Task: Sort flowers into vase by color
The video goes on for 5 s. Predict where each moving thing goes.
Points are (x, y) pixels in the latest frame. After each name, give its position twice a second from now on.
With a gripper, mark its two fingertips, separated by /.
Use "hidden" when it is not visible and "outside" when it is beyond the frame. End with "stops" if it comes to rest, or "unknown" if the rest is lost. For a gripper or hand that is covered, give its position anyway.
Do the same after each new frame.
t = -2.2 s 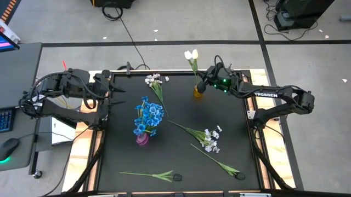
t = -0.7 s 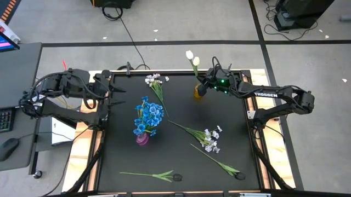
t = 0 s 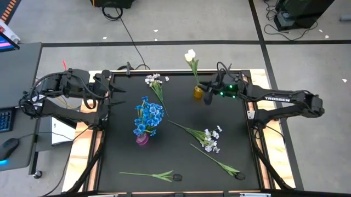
white blossom sprig: (201, 136) (201, 136) (201, 136) (201, 136) (201, 137) (201, 137) (201, 135) (201, 130) (202, 123) (203, 115) (203, 108)
left gripper: (126, 91)/(126, 102) (126, 91)/(126, 102) (126, 91)/(126, 102) (126, 91)/(126, 102) (126, 91)/(126, 102) (126, 91)/(126, 102) (127, 90)/(127, 100) (130, 88)/(130, 98) (147, 91)/(143, 99) (169, 96)/(161, 102) (181, 99)/(170, 105)
right gripper: (197, 86)/(202, 81) (193, 111)/(194, 106) (195, 122)/(196, 116) (197, 132)/(199, 125) (198, 137)/(200, 130) (200, 139)/(201, 135) (201, 137)/(202, 134) (202, 132)/(202, 130) (203, 125)/(204, 123) (205, 117)/(205, 114) (202, 108)/(203, 107)

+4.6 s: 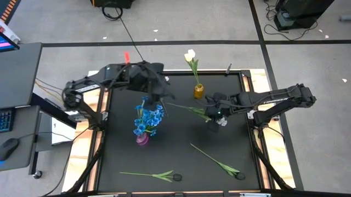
white blossom sprig: (203, 113) (202, 106) (199, 108) (197, 109) (197, 109) (197, 108) (197, 107) (197, 103) (206, 97) (214, 84) (222, 70)
left gripper: (174, 97)/(166, 103) (184, 100)/(171, 106) (188, 100)/(177, 107) (192, 100)/(181, 107) (192, 101)/(182, 107) (190, 102)/(185, 105) (189, 102)/(187, 103) (188, 99)/(187, 100) (195, 93)/(194, 95) (202, 84)/(201, 86) (208, 74)/(207, 76)
right gripper: (205, 114)/(206, 112) (201, 106)/(202, 105) (196, 105)/(197, 103) (192, 104)/(194, 102) (191, 103)/(192, 102) (191, 103)/(192, 101) (191, 104)/(193, 99) (197, 100)/(198, 92) (211, 91)/(213, 84) (217, 88)/(219, 82) (219, 88)/(222, 81)

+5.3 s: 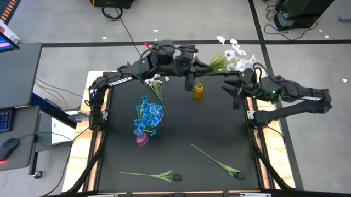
white blossom sprig: (227, 62) (228, 62) (228, 65) (228, 69) (228, 70) (226, 72) (221, 74) (217, 77) (217, 77) (217, 75) (216, 71)
left gripper: (212, 68)/(211, 70) (213, 69)/(213, 71) (213, 71)/(213, 73) (213, 74)/(212, 75) (213, 74)/(212, 76) (212, 74)/(210, 83) (210, 75)/(208, 90) (209, 76)/(206, 90) (207, 81)/(205, 85) (207, 82)/(206, 84) (206, 78)/(206, 80)
right gripper: (221, 87)/(223, 81) (216, 78)/(221, 73) (216, 79)/(221, 74) (216, 80)/(222, 74) (216, 80)/(221, 75) (216, 79)/(218, 76) (211, 79)/(213, 78) (208, 82)/(210, 80) (208, 82)/(210, 80) (209, 84)/(214, 79) (213, 85)/(219, 78)

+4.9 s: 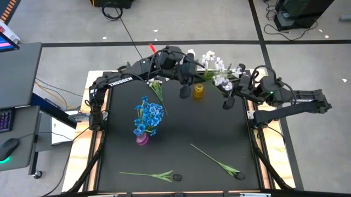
white blossom sprig: (217, 72) (215, 68) (215, 65) (216, 67) (216, 69) (216, 68) (214, 70) (212, 68) (207, 65) stops
left gripper: (206, 79)/(206, 80) (206, 76)/(206, 78) (207, 74)/(206, 76) (208, 78)/(208, 79) (209, 80)/(208, 82) (209, 79)/(208, 82) (207, 70)/(206, 83) (182, 58)/(181, 71) (172, 56)/(173, 69) (168, 55)/(171, 68) (168, 55)/(171, 68)
right gripper: (213, 85)/(219, 78) (213, 85)/(218, 78) (211, 84)/(215, 78) (210, 83)/(215, 77) (208, 82)/(214, 77) (210, 80)/(211, 79) (209, 79)/(211, 78) (208, 76)/(210, 75) (205, 73)/(206, 71) stops

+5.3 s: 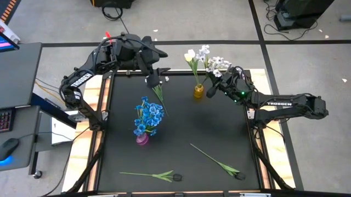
white blossom sprig: (211, 66) (207, 67) (203, 68) (202, 70) (201, 72) stops
right gripper: (208, 74)/(210, 72) (205, 75)/(206, 73) (201, 76)/(203, 74) (200, 77)/(202, 75) (199, 79)/(203, 76) (199, 81)/(205, 76) (200, 86)/(206, 81) (202, 94)/(207, 88) (203, 105)/(207, 98) (206, 126)/(209, 118) (212, 144)/(217, 136)

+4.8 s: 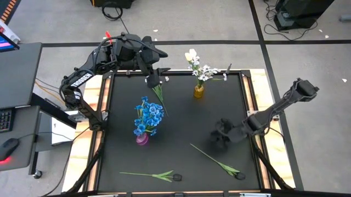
black tulip: (224, 166) (224, 166) (224, 166) (224, 166) (224, 166) (225, 165) (225, 165) (225, 165) (220, 161) (215, 155) (211, 148)
right gripper: (211, 138)/(215, 130) (215, 155)/(220, 148) (219, 166)/(225, 158) (222, 169)/(227, 161) (225, 170)/(230, 164) (227, 169)/(229, 165) (228, 169)/(229, 166) (228, 169)/(229, 166) (222, 163)/(224, 161) (218, 156)/(219, 154) (214, 150)/(215, 148)

